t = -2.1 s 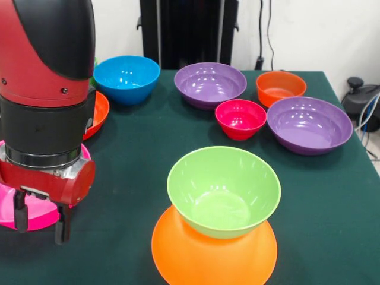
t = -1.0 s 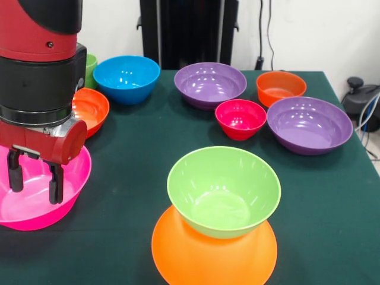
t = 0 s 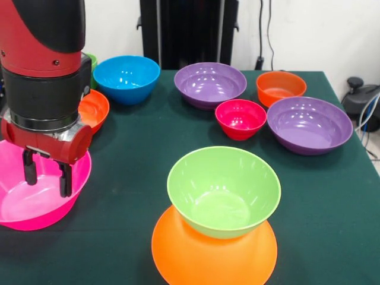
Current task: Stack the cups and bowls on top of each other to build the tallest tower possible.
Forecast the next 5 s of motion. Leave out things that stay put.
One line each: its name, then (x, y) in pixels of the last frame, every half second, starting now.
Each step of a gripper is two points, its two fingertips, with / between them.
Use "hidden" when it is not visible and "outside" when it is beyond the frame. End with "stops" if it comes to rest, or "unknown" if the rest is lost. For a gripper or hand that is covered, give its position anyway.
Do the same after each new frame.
gripper: (65, 195)/(40, 186) (83, 193)/(59, 184) (88, 194)/(64, 185) (78, 191)/(54, 181) (68, 194)/(45, 183) (66, 201)/(44, 189) (65, 201)/(44, 190) (68, 208)/(48, 197) (78, 219)/(59, 208) (77, 212)/(69, 207) (69, 207)/(66, 205)

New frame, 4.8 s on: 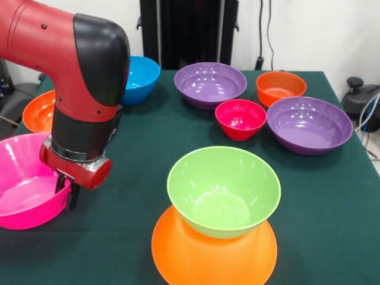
large pink bowl: (30, 181) (38, 174) (43, 142) (57, 105) (78, 60) (93, 21) (106, 2) (128, 18) (168, 58) (195, 73) (216, 75)
gripper: (70, 207)/(67, 206) (68, 198)/(67, 197) (69, 168)/(69, 168) (87, 134)/(87, 133) (113, 90)/(113, 90) (129, 53)/(128, 52) (136, 26)/(136, 25) (158, 51)/(157, 51) (203, 104)/(203, 103) (229, 120)/(228, 119) (250, 121)/(249, 120)

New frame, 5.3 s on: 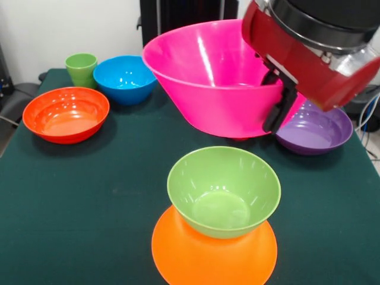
large pink bowl: (229, 76) (239, 89) (242, 98) (240, 106) (218, 113) (194, 122) (187, 132) (189, 140) (189, 143) (195, 144) (204, 138)
gripper: (264, 127)/(264, 127) (274, 146)/(274, 145) (275, 158)/(274, 157) (271, 166)/(270, 165) (244, 174)/(244, 173) (210, 186)/(209, 185) (204, 196)/(204, 195) (206, 204)/(206, 203) (204, 208)/(204, 207) (212, 209)/(211, 208) (219, 202)/(219, 201)

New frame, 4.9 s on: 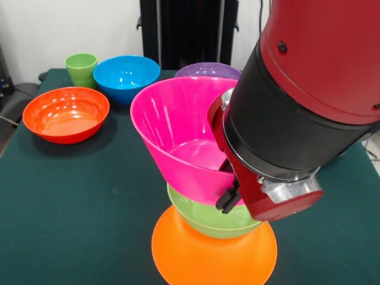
large pink bowl: (204, 138) (204, 139) (209, 141) (216, 143) (220, 138) (219, 138) (217, 139) (217, 141) (216, 144) (216, 146) (216, 148)
gripper: (219, 203)/(218, 202) (219, 202)/(219, 201) (226, 204)/(226, 203) (234, 207)/(234, 207) (236, 202)/(236, 201) (235, 203)/(235, 202) (233, 203)/(233, 203) (231, 206)/(231, 205) (229, 209)/(229, 208) (228, 211)/(228, 210) (228, 213)/(228, 213)

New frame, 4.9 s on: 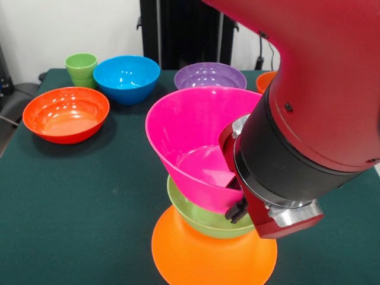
large pink bowl: (216, 148) (214, 150) (208, 156) (203, 161) (202, 163) (204, 166) (207, 168) (207, 169) (202, 164) (201, 157) (209, 153)
gripper: (228, 213)/(228, 212) (228, 213)/(228, 213) (219, 222)/(218, 221) (215, 227)/(214, 226) (215, 227)/(214, 226) (215, 230)/(215, 229) (219, 232)/(218, 231) (219, 232)/(219, 231) (215, 229)/(214, 228) (209, 220)/(209, 219) (218, 215)/(218, 214)

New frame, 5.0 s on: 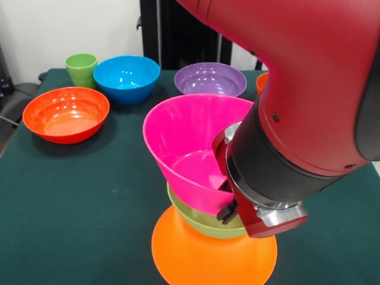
large pink bowl: (210, 153) (211, 148) (203, 145) (201, 148) (197, 156) (202, 156) (214, 158) (235, 157) (241, 156) (231, 152) (224, 151)
light green bowl: (224, 192) (224, 192) (224, 192) (224, 192) (224, 192) (224, 192) (225, 192) (234, 190) (243, 188) (240, 187) (238, 185)
gripper: (219, 214)/(219, 214) (220, 208)/(220, 207) (211, 204)/(211, 204) (210, 207)/(209, 206) (206, 215)/(205, 214) (206, 215)/(206, 214) (214, 216)/(214, 215) (243, 216)/(243, 215) (250, 213)/(249, 213) (236, 206)/(236, 205) (222, 204)/(222, 203)

